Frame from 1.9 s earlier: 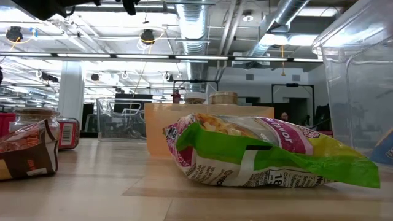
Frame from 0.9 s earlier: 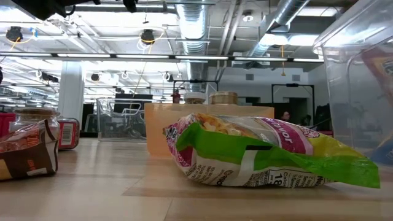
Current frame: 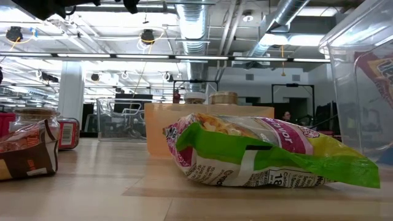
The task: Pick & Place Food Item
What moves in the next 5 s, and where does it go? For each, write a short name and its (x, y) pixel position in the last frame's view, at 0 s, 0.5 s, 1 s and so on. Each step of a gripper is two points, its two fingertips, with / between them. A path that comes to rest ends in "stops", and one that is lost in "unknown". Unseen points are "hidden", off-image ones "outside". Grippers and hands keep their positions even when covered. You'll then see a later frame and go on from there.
robot's right gripper: outside outside (294, 4)/(299, 4) (273, 46)/(281, 47) (254, 82)/(257, 83) (268, 110)/(271, 107) (282, 121)/(283, 116) (285, 124)/(286, 118) (284, 126)/(285, 121) (282, 129)/(284, 123) (279, 129)/(281, 124)

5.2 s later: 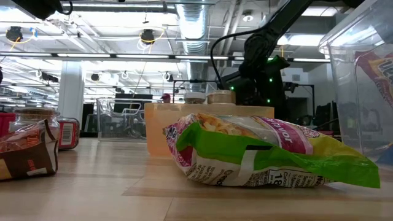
red and orange ramen packet: hidden hidden hidden (287, 117) (293, 79) (301, 26) hidden hidden hidden hidden hidden
robot's right gripper: (278, 128)/(280, 123) (278, 133)/(280, 128) (286, 133)/(286, 133) (287, 105)/(287, 105) (300, 61)/(300, 61) (311, 10)/(311, 10) outside outside outside outside outside

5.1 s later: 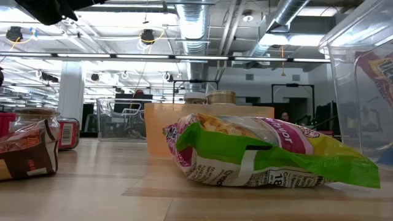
red and yellow Maruchan packet: (387, 85) (387, 85) (387, 85) (387, 85) (388, 85) (382, 88) (375, 92) (370, 95) (370, 95) (371, 95) (383, 95)
large clear plastic bin: (373, 85) (373, 85) (373, 85) (373, 85) (373, 85) (367, 85) (362, 86) (358, 86) (358, 86) (358, 86) (368, 85)
blue ramen packet: (392, 155) (392, 155) (392, 155) (392, 155) (392, 155) (388, 149) (383, 143) (379, 139) (379, 139) (379, 139) (385, 146)

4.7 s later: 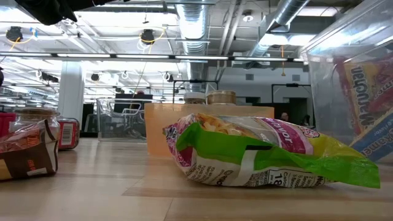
red and yellow Maruchan packet: (372, 95) (390, 95) stops
large clear plastic bin: (359, 86) (374, 85) stops
blue ramen packet: (379, 139) (389, 151) stops

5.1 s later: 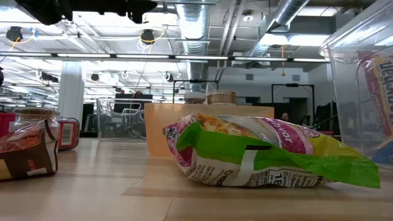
green and pink ramen packet: (264, 152) (264, 152) (263, 152) (263, 152) (263, 152) (263, 152) (258, 157) (257, 152) (243, 84) (230, 27) (221, 0)
robot's left gripper: (151, 1)/(156, 4) (149, 7)/(154, 12) (151, 11)/(156, 16) (152, 12)/(157, 16) (154, 10)/(158, 14) (154, 10)/(158, 14) (154, 10)/(158, 14) (154, 10)/(158, 14) (154, 10)/(158, 14) (154, 11)/(158, 15) (155, 14)/(159, 18)
robot's right gripper: outside (325, 38)/(305, 59) (318, 116)/(297, 120) (301, 109)/(289, 115) (293, 114)/(285, 118) (278, 113)/(273, 117) (287, 141)/(280, 142) (283, 137)/(282, 137) (259, 59)/(259, 59) outside outside

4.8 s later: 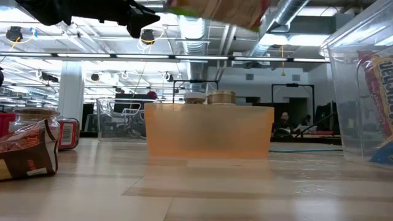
green and pink ramen packet: (221, 0) hidden hidden hidden hidden (384, 18) (389, 48) (392, 77) (392, 83) (392, 85) (392, 87)

